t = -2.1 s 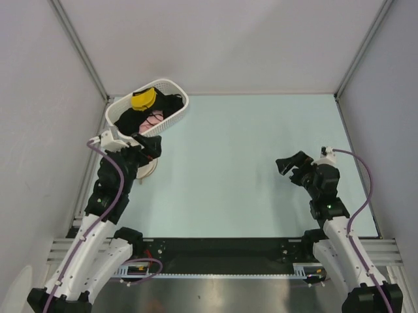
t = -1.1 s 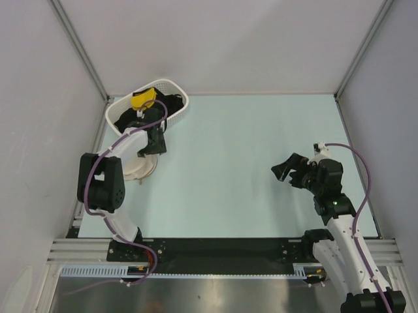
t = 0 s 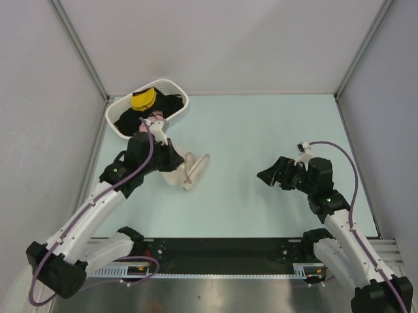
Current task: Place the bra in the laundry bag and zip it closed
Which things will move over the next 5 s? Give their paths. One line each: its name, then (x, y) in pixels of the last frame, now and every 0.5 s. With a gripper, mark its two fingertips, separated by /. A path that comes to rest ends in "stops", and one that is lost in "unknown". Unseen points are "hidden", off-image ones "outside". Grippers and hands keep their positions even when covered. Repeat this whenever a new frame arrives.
round white mesh laundry bag: (184, 169) (220, 180) (231, 183) (231, 181) (221, 185) (207, 192) (197, 196) (204, 190) (222, 181) (239, 180) (259, 177)
robot's left gripper: (183, 159)/(183, 159) (225, 168)/(225, 168) (230, 167)/(230, 167) (230, 167)/(230, 167) (197, 164)/(200, 163) (175, 160)/(192, 158) (188, 163)/(200, 167) (191, 163)/(192, 163) (197, 150)/(197, 150) (214, 158)/(217, 157) (181, 127)/(194, 119)
robot's right gripper: (258, 174)/(273, 176) (255, 173)/(265, 184) (238, 192)/(249, 204) (215, 218)/(229, 210) (204, 219)/(219, 209) (215, 201)/(232, 203) (210, 209)/(222, 210) (210, 208)/(210, 208) (254, 188)/(254, 188) (269, 187)/(269, 187) (290, 181)/(290, 181)

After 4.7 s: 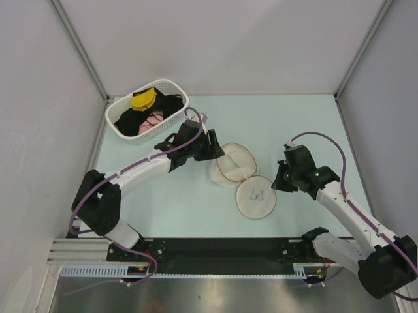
yellow bra with black straps: (144, 100) (144, 100) (144, 100) (145, 100) (145, 100) (151, 81) (187, 116) (214, 169) (212, 183) (209, 185) (209, 185)
round white mesh laundry bag: (244, 179) (265, 176) (276, 175) stops
robot's left gripper: (211, 155)/(223, 153) (162, 117)/(172, 107) (149, 112)/(153, 104) (140, 104)/(143, 97) (142, 102)/(142, 100) (145, 76)/(145, 76) (184, 98)/(184, 98) (196, 197)/(196, 197) (192, 201)/(192, 201) (179, 177)/(191, 175) (203, 152)/(215, 150)
robot's right gripper: (273, 186)/(273, 186) (299, 177)/(299, 177) (303, 166)/(314, 172) (301, 167)/(313, 172) (301, 167)/(312, 172) (298, 164)/(310, 170) (282, 168)/(293, 172) (253, 176)/(268, 176) (225, 192)/(240, 190) (219, 166)/(236, 164) (214, 173)/(230, 170)

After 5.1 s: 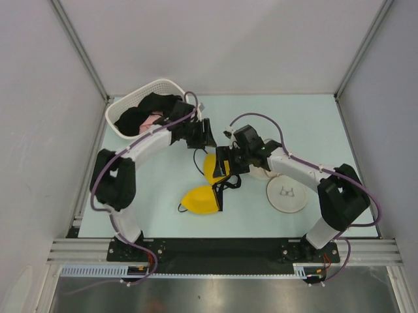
robot's left gripper: (205, 148)/(216, 146) (200, 153)/(209, 150) (207, 152)/(214, 150) (210, 152)/(210, 152) (212, 144)/(212, 144) (203, 149)/(213, 148) (202, 149)/(210, 148) (204, 153)/(211, 151) (208, 152)/(208, 152) (208, 149)/(208, 149) (213, 153)/(213, 153)
robot's right gripper: (214, 176)/(230, 173) (223, 177)/(238, 175) (225, 179)/(240, 178) (227, 179)/(242, 178) (227, 178)/(242, 175) (226, 174)/(241, 171) (228, 174)/(243, 172) (229, 177)/(244, 174) (229, 178)/(243, 176) (219, 177)/(232, 172) (224, 166)/(234, 157)

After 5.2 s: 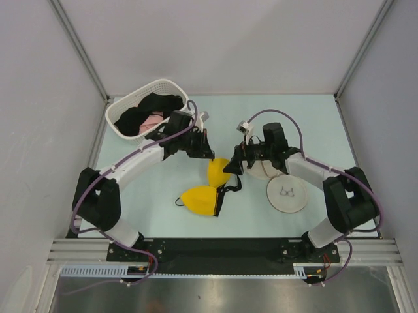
yellow bra with black straps: (210, 187) (209, 189) (208, 191) (206, 195) (204, 197) (204, 198) (203, 202) stops
robot's left gripper: (214, 157)/(214, 157) (215, 162)/(215, 162) (214, 167)/(214, 167) (203, 166)/(209, 168) (173, 188)/(187, 184) (180, 206)/(185, 203) (186, 203)/(186, 203) (187, 204)/(187, 204) (175, 209)/(189, 201) (176, 209)/(191, 201) (183, 208)/(195, 204)
robot's right gripper: (224, 170)/(231, 159) (223, 172)/(228, 160) (217, 171)/(221, 160) (210, 180)/(210, 180) (205, 180)/(205, 180) (205, 179)/(205, 179) (196, 197)/(196, 197) (197, 201)/(197, 201) (194, 210)/(197, 206) (197, 211)/(208, 200) (224, 200)/(235, 192)

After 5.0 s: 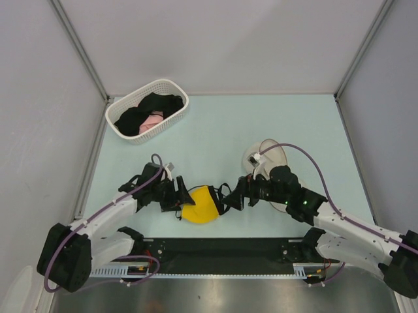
yellow bra with black straps: (203, 204) (208, 203) (205, 180) (197, 179) (193, 177) (190, 172) (189, 169) (198, 182) (208, 200) (214, 204) (214, 204)
robot's left gripper: (181, 208)/(194, 203) (195, 208)/(199, 207) (194, 185)/(194, 185) (185, 179)/(185, 179) (181, 174)/(181, 174) (178, 168)/(178, 168) (177, 164)/(177, 164) (187, 175)/(187, 175) (201, 201)/(201, 201) (207, 205)/(207, 205) (206, 203)/(208, 204)
robot's right gripper: (222, 200)/(233, 193) (225, 201)/(236, 195) (228, 197)/(241, 190) (226, 194)/(230, 173) (220, 198)/(220, 175) (212, 204)/(210, 183) (213, 209)/(212, 200) (214, 214)/(214, 214) (219, 211)/(219, 211) (212, 203)/(213, 203) (208, 199)/(215, 201)

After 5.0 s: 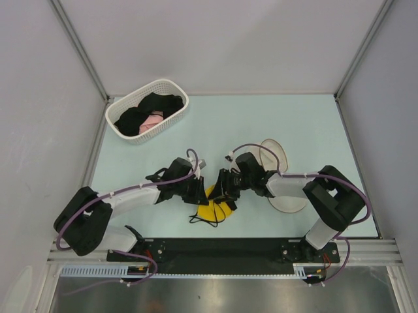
yellow bra with black straps: (214, 204) (214, 204) (214, 204) (214, 204) (214, 204) (214, 204) (214, 203) (211, 179) (204, 157) stops
robot's left gripper: (207, 203)/(208, 203) (188, 198)/(206, 199) (181, 211)/(190, 208) (185, 209)/(198, 207) (202, 181)/(219, 187) (204, 189)/(218, 197) (210, 195)/(211, 196) (203, 166)/(203, 166) (190, 148)/(190, 148) stops
robot's right gripper: (208, 198)/(214, 200) (208, 198)/(216, 201) (206, 196)/(216, 197) (215, 200)/(226, 199) (231, 198)/(243, 196) (236, 200)/(248, 198) (238, 204)/(250, 201) (228, 204)/(238, 195) (215, 197)/(223, 182) (216, 185)/(221, 175) (216, 179)/(218, 175)

